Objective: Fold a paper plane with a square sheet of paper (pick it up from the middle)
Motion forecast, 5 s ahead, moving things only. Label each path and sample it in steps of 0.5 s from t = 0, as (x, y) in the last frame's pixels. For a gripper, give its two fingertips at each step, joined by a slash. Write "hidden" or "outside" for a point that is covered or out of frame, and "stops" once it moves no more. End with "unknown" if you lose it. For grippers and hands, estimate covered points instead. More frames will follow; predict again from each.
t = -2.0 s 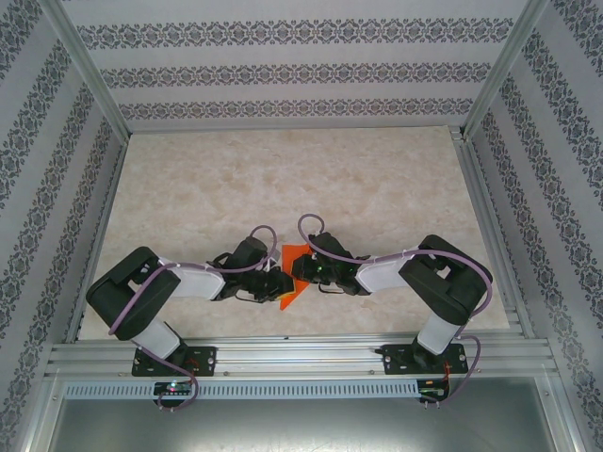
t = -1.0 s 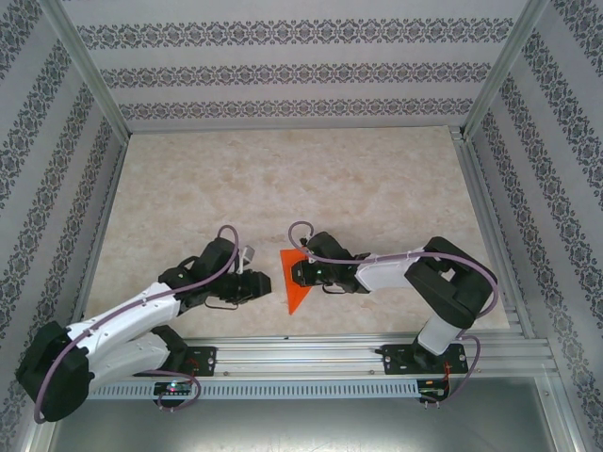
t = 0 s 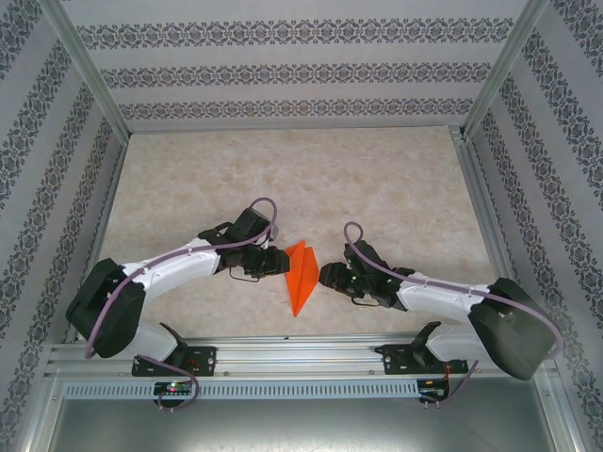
robot's right gripper: (321, 277)/(333, 282) (321, 278)/(329, 283) (317, 271)/(326, 276) (313, 273)/(322, 278) (315, 271)/(324, 277) (315, 269)/(323, 275) (315, 270)/(322, 276) (311, 269)/(318, 275) (309, 267)/(319, 273) (311, 271)/(320, 276) (299, 270)/(307, 274)

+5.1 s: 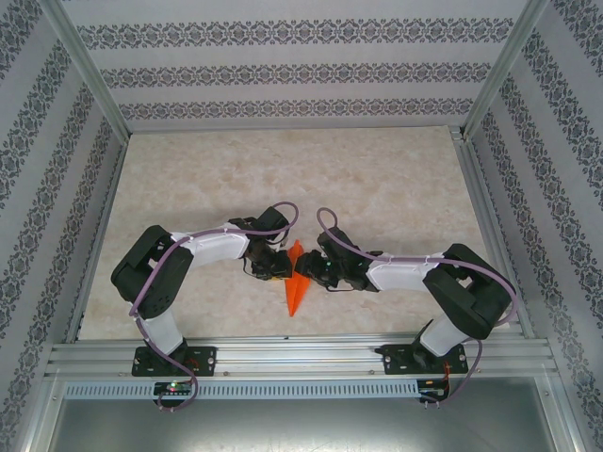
orange folded paper: (297, 273) (295, 272) (294, 272) (298, 267) (321, 250) (328, 259) (320, 266) stops
robot's left gripper: (283, 279)/(289, 278) (282, 279)/(288, 278) (282, 279)/(287, 278) (277, 278)/(283, 278) (243, 270)/(254, 268) (221, 266)/(236, 261) (226, 274)/(241, 268) (235, 273)/(250, 267) (232, 269)/(247, 263) (231, 270)/(246, 263) (234, 276)/(250, 269)
robot's right gripper: (297, 268)/(306, 274) (295, 270)/(306, 278) (294, 273)/(301, 277) (291, 271)/(293, 272) (334, 241)/(337, 241) (319, 255)/(323, 253) (318, 260)/(323, 257) (318, 260)/(323, 257) (310, 262)/(317, 258) (302, 263)/(330, 257) (322, 283)/(350, 279)

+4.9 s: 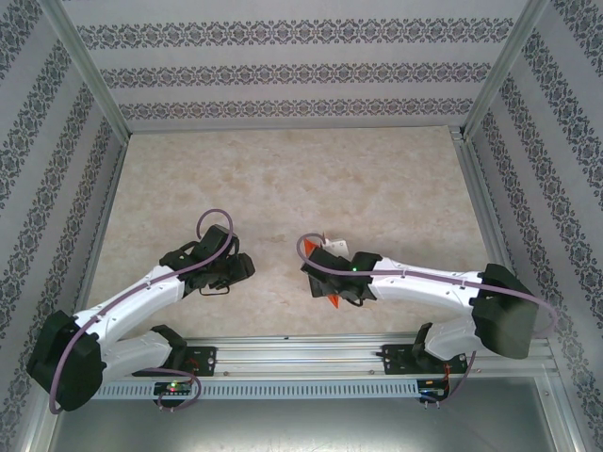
orange folded paper: (323, 267) (324, 266) (319, 248) (300, 257) (290, 259) stops
robot's left gripper: (234, 275)/(249, 269) (234, 276)/(250, 269) (229, 274)/(245, 267) (208, 268)/(225, 259) (212, 271)/(230, 263) (245, 273)/(263, 266) (257, 266)/(274, 258) (267, 264)/(284, 255) (276, 257)/(290, 249) (283, 251)/(285, 250) (275, 252)/(276, 252)
robot's right gripper: (320, 281)/(350, 276) (322, 283)/(339, 281) (325, 264)/(327, 264) (306, 275)/(313, 271) (278, 275)/(305, 266) (296, 269)/(299, 270) (302, 269)/(304, 269) (302, 271)/(304, 272) (302, 271)/(304, 272) (302, 270)/(304, 272) (307, 263)/(316, 264)

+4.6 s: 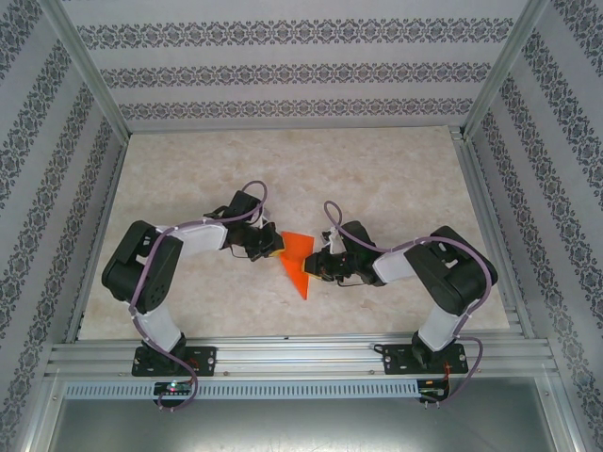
orange folded paper: (297, 259) (292, 258) (287, 257) stops
robot's left gripper: (284, 250)/(284, 249) (273, 250)/(274, 250) (269, 248)/(270, 248) (269, 248)/(270, 248) (269, 248)/(270, 248) (269, 249)/(270, 249) (260, 257)/(273, 247) (266, 254)/(275, 248) (270, 253)/(271, 252) stops
robot's right gripper: (302, 269)/(305, 271) (305, 267)/(317, 265) (277, 285)/(288, 275) (284, 279)/(289, 273) stops

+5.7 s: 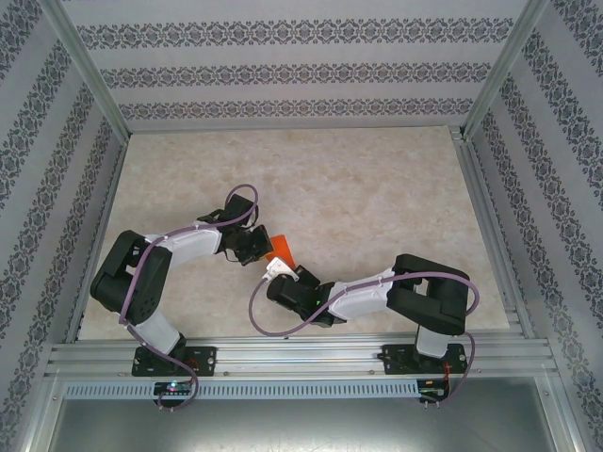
robot's left gripper: (271, 253)/(271, 252) (251, 250)/(269, 240) (242, 256)/(260, 246) (243, 265)/(261, 255) (253, 262)/(263, 256) (273, 259)/(280, 255) (282, 262)/(290, 259) (284, 255)/(293, 251) stops

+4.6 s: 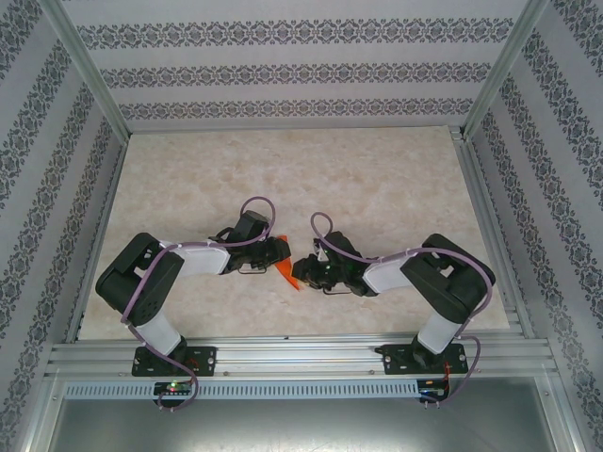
robot's right gripper: (292, 274)/(296, 276) (296, 279)/(300, 280) (298, 270)/(304, 273) (292, 275)/(297, 278) (290, 283)/(292, 284) (290, 278)/(295, 280) (292, 284)/(292, 284) (289, 289)/(290, 290) (291, 290)/(291, 290) (290, 294)/(291, 294) (291, 294)/(293, 295)

